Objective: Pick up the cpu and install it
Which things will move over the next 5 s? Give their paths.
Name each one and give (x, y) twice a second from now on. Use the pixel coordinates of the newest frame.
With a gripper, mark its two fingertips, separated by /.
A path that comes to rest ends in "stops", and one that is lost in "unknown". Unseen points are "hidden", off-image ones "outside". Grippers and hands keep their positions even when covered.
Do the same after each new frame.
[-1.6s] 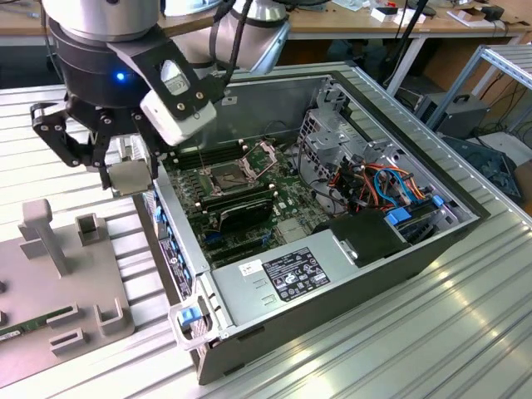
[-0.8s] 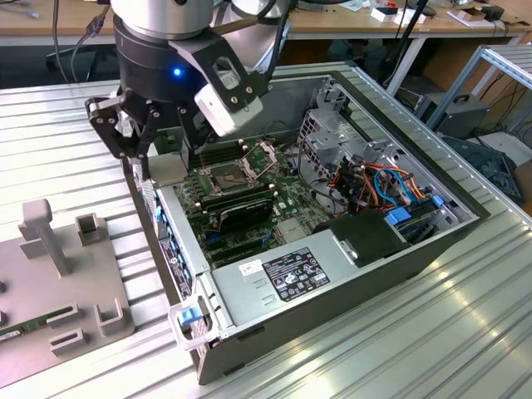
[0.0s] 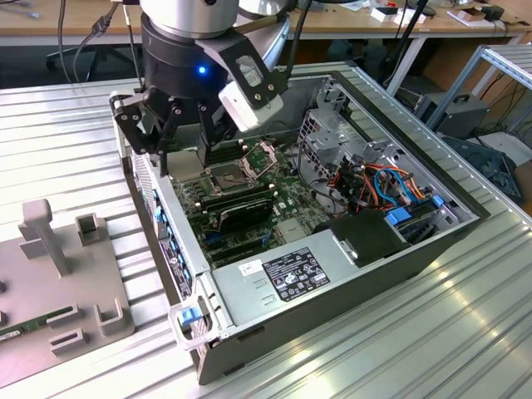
silver square CPU: (184, 165) (195, 163) (206, 161) (217, 159) (227, 157) (235, 156) (241, 155) (243, 154) (244, 154) (247, 153) (250, 153)
gripper: (201, 164)/(166, 172) (211, 162)/(177, 169) (221, 160)/(187, 167) (232, 158)/(199, 164) (241, 155)/(209, 162) (248, 154)/(217, 160) (254, 153)/(224, 159) (257, 152)/(226, 158) (257, 152)/(226, 158) (258, 152)/(228, 158) (262, 151)/(232, 157)

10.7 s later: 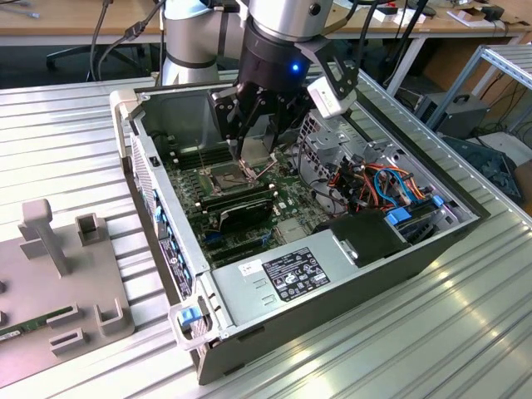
silver square CPU: (254, 151) (254, 152) (254, 153) (255, 153) (255, 153) (255, 152) (254, 151) (252, 149) (249, 146) (247, 144) (246, 143)
gripper: (266, 150)/(237, 156) (265, 152)/(237, 158) (265, 152)/(237, 158) (266, 152)/(238, 158) (267, 151)/(239, 157) (267, 151)/(239, 157) (267, 150)/(238, 156) (265, 149)/(237, 155) (264, 149)/(236, 154) (260, 144)/(233, 149) (258, 141)/(231, 146)

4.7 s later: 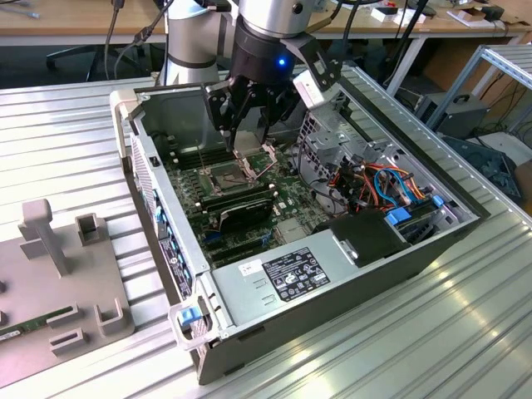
gripper: (259, 142)/(231, 147) (258, 141)/(231, 146) (257, 140)/(230, 146) (257, 141)/(230, 146) (256, 142)/(229, 147) (255, 143)/(228, 148) (253, 141)/(228, 146) (251, 140)/(225, 145) (249, 140)/(224, 144) stops

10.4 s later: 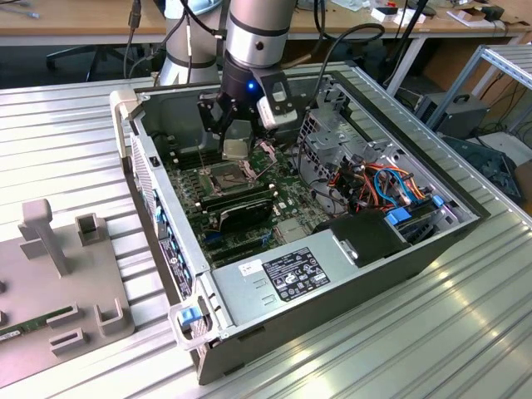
gripper: (249, 150)/(223, 148) (249, 152)/(224, 147) (250, 153)/(225, 146) (250, 155)/(226, 146) (249, 156)/(227, 145) (249, 157)/(228, 145) (249, 158)/(229, 144) (248, 159)/(230, 144) stops

